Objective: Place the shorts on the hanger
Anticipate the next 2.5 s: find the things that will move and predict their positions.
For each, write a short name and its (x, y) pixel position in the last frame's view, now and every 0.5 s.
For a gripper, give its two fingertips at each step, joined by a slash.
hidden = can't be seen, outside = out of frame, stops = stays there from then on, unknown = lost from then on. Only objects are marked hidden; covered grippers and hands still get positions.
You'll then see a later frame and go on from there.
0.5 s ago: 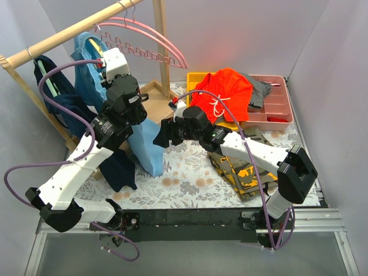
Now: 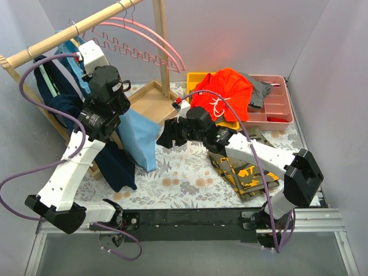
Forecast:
robot's left gripper: (96, 73)/(99, 71) (96, 73)/(103, 69) (80, 78)/(107, 64) (113, 68)/(139, 65) (182, 125)/(203, 129) (174, 150)/(193, 153)
robot's right gripper: (157, 142)/(167, 137) (160, 145)/(171, 140) (163, 146)/(174, 140) (183, 138)/(197, 133) (218, 149)/(233, 150) (223, 156)/(238, 158)

